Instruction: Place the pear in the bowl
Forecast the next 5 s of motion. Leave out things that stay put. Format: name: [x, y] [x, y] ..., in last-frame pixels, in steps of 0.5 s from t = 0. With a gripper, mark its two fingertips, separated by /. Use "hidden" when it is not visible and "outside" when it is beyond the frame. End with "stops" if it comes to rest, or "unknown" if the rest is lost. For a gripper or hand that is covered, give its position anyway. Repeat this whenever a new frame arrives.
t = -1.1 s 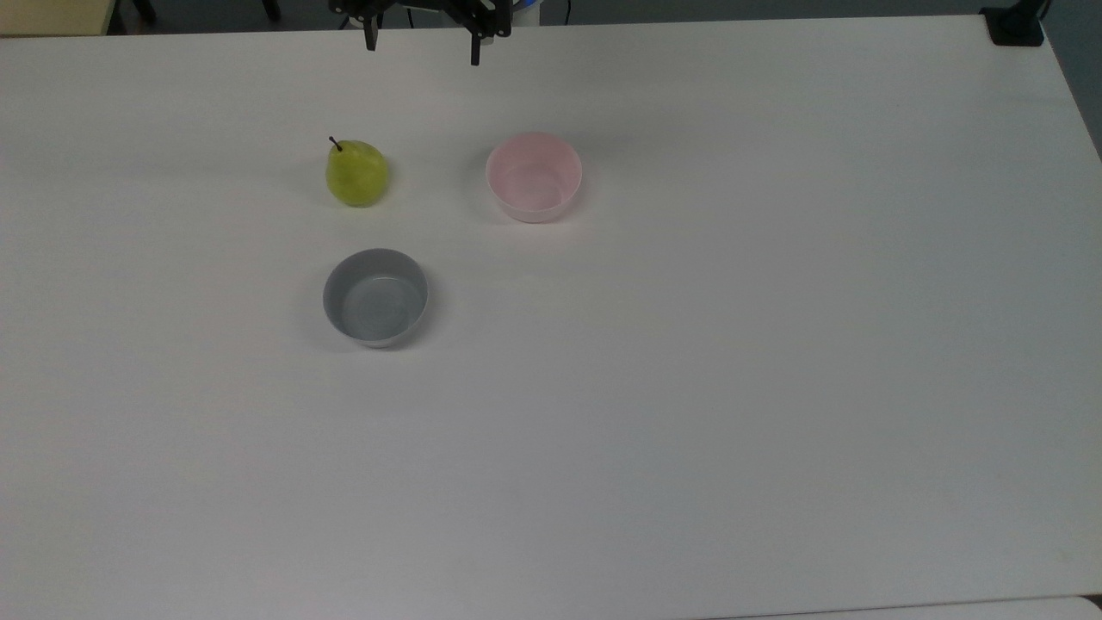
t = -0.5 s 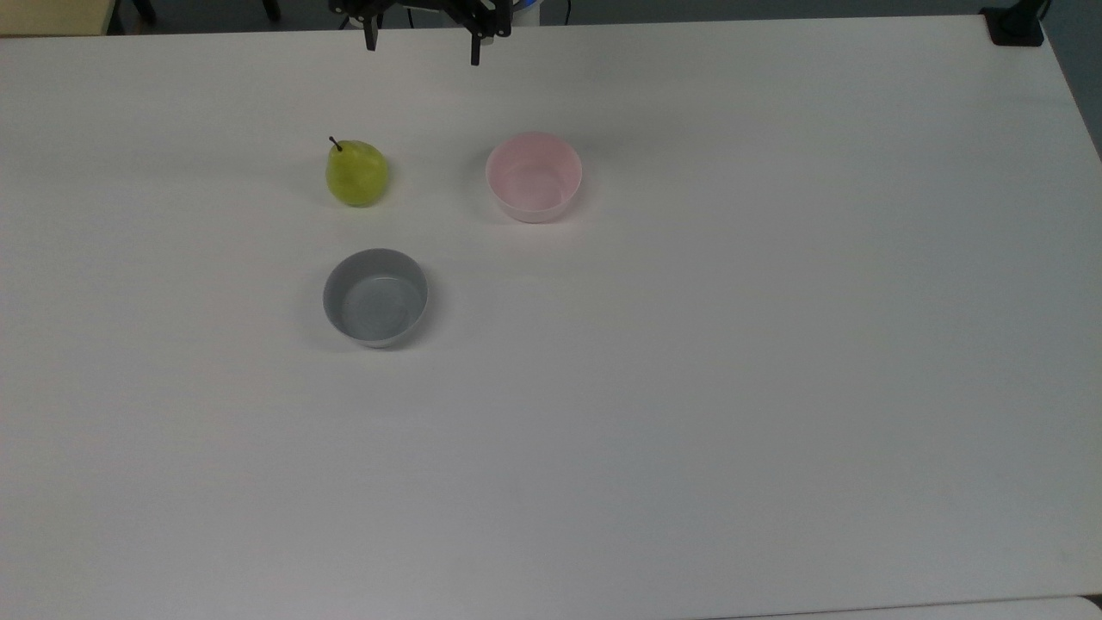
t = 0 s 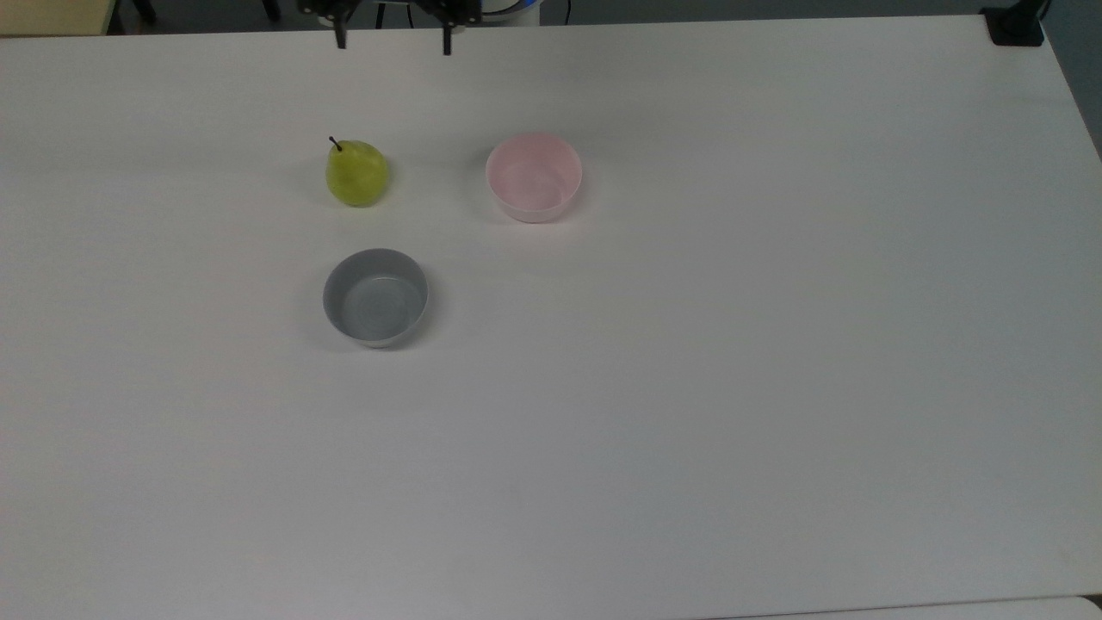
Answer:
green pear: [356, 174] [356, 174] [356, 174] [354, 173] [350, 172] [350, 172] [336, 143] [379, 132] [488, 144] [529, 155] [535, 174]
gripper: [345, 40]/[441, 46] [291, 64]/[379, 60] [304, 117]/[381, 109] [312, 162]/[383, 153] [320, 175]/[379, 167] [320, 175]/[377, 167] [305, 153]/[365, 146] [344, 136]/[406, 128] [469, 143]/[529, 137] [503, 162]/[560, 157] [509, 175]/[567, 170]

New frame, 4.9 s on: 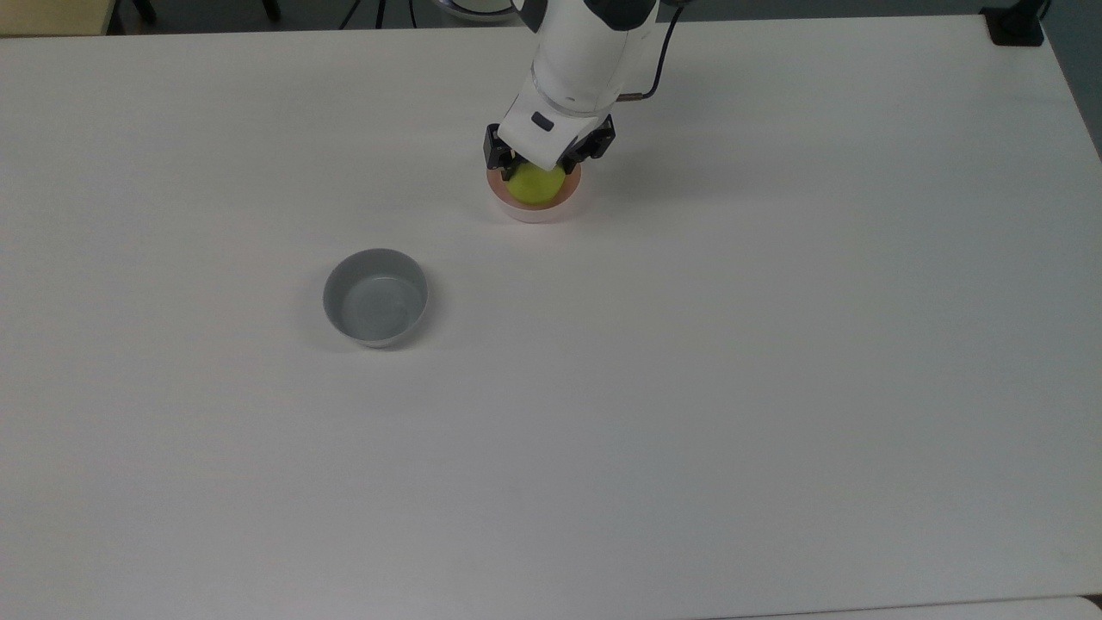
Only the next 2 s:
gripper: [510, 175]/[567, 170] [504, 172]/[574, 166] [486, 138]/[562, 136] [410, 81]/[501, 88] [348, 27]/[446, 35]

